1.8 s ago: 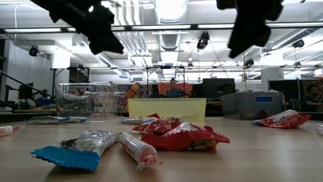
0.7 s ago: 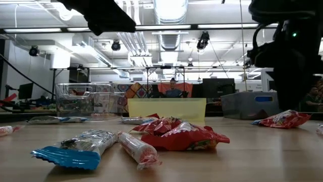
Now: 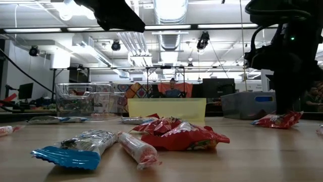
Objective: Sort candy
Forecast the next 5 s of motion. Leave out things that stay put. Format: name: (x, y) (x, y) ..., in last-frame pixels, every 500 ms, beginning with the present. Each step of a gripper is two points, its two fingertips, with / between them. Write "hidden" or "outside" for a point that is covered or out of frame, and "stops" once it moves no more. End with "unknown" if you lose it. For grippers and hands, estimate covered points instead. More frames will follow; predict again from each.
red candy bag: (279, 120) (251, 96) (215, 73) (235, 84) (252, 109) (254, 114) stops
robot's left gripper: (143, 30)/(143, 27) (140, 27)/(141, 24) (138, 7)/(138, 2) (137, 5)/(137, 1) (137, 6)/(137, 2) (135, 8)/(135, 4) (129, 19)/(129, 16) (101, 53)/(101, 51) (60, 78)/(61, 78) (54, 104)/(56, 106) (53, 112)/(54, 115)
robot's right gripper: (282, 112)/(282, 112) (252, 85)/(252, 85) (202, 53)/(202, 53) (234, 73)/(234, 73) (245, 92)/(245, 92) (233, 79)/(233, 79) (220, 53)/(220, 53) (224, 49)/(224, 49) (223, 51)/(223, 51) stops

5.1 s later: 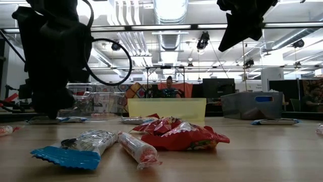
silver and blue wrapped candy bar: (47, 120) (49, 120) (50, 120) (52, 120) (53, 120) (56, 121) (62, 120) (63, 119) (80, 80) (116, 39) (141, 50)
robot's left gripper: (51, 113)/(52, 117) (57, 121)/(58, 124) (54, 103)/(50, 105) (38, 112)/(36, 114) (48, 117)/(43, 122) (55, 110)/(50, 113) (56, 120)/(54, 123) (54, 124)/(53, 124) (72, 86)/(72, 86) (115, 35)/(115, 35) (140, 54)/(140, 54)
robot's right gripper: (221, 50)/(221, 50) (220, 50)/(220, 50) (220, 50)/(220, 50) (220, 51)/(220, 51) (221, 52)/(221, 52) (217, 49)/(217, 49) (217, 50)/(217, 50) (215, 48)/(215, 48) stops

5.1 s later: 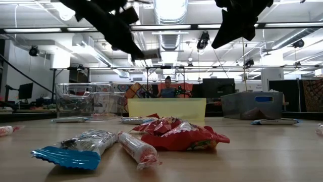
silver and blue wrapped candy bar: (146, 55) (152, 71) (158, 88) (164, 102) hidden hidden hidden hidden hidden hidden hidden
robot's left gripper: (143, 59)/(143, 58) (156, 80)/(156, 80) (160, 93)/(161, 93) (158, 100)/(159, 100) (158, 91)/(159, 91) (158, 52)/(157, 51) (142, 13)/(140, 8) (138, 9)/(137, 5) stops
robot's right gripper: (214, 47)/(214, 47) (215, 49)/(215, 49) (218, 55)/(218, 55) (218, 55)/(218, 55) (219, 55)/(219, 55) (229, 45)/(229, 45) (276, 50)/(276, 50) outside outside outside outside

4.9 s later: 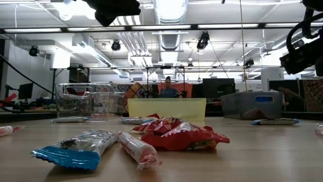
red candy bag: hidden (320, 127) (307, 121) (307, 124) (305, 126) (292, 126) (281, 125) (278, 125) (275, 125) stops
clear-wrapped candy roll: (321, 130) (320, 130) (320, 130) (320, 130) (319, 131) (318, 131) (316, 131) (315, 131) stops
robot's left gripper: (138, 11)/(138, 7) (138, 11)/(138, 7) (138, 11)/(138, 7) (138, 12)/(138, 8) (138, 12)/(138, 8) (138, 12)/(138, 8) (138, 12)/(138, 8) (139, 13)/(138, 9) (181, 31)/(181, 28) (234, 72)/(234, 72) (261, 104)/(261, 104)
robot's right gripper: outside outside (319, 102)/(319, 102) outside outside (311, 132)/(314, 133) (291, 113)/(291, 113) (267, 84)/(267, 84) (278, 97)/(278, 97) (308, 103)/(308, 103) outside

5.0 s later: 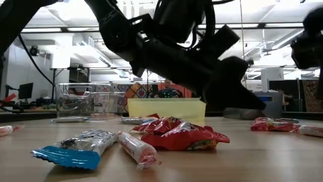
red candy bag: (275, 125) (275, 125) (277, 125) (280, 124) (279, 124) (266, 100) (247, 82) (232, 77) (241, 105) (242, 113) (242, 113)
robot's left gripper: (261, 104)/(261, 104) (251, 113)/(251, 113) (251, 118)/(251, 118) (251, 127)/(251, 127) (250, 127)/(250, 127) (237, 109)/(237, 109) (177, 14)/(177, 14) outside outside outside (121, 22)/(121, 22)
robot's right gripper: outside (297, 103)/(311, 118) (286, 108)/(300, 123) (278, 115)/(291, 129) (275, 120)/(282, 127) (271, 105)/(271, 105) (226, 54)/(226, 54) (238, 71)/(238, 71) (238, 99)/(238, 99) (240, 100)/(243, 99) (242, 69)/(246, 68)

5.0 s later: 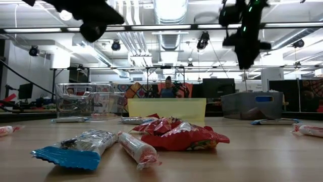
clear-wrapped candy roll: (3, 131) (3, 131) (4, 131) (5, 131) (9, 132) (32, 82) (58, 81) (84, 80) (99, 94) (99, 115) (99, 116)
robot's left gripper: (121, 22)/(121, 22) (35, 62)/(35, 62) outside outside outside (44, 81)/(44, 81) (94, 54)/(94, 54) (94, 74)/(94, 74) (99, 91)/(99, 91) (98, 104)/(97, 104) (100, 96)/(97, 98)
robot's right gripper: (242, 69)/(246, 68) (240, 37)/(243, 39) (234, 44)/(236, 45) (233, 45)/(236, 47) (232, 45)/(235, 47) (233, 43)/(235, 45) (227, 39)/(230, 41) (226, 39)/(229, 42) (231, 49)/(234, 51) stops

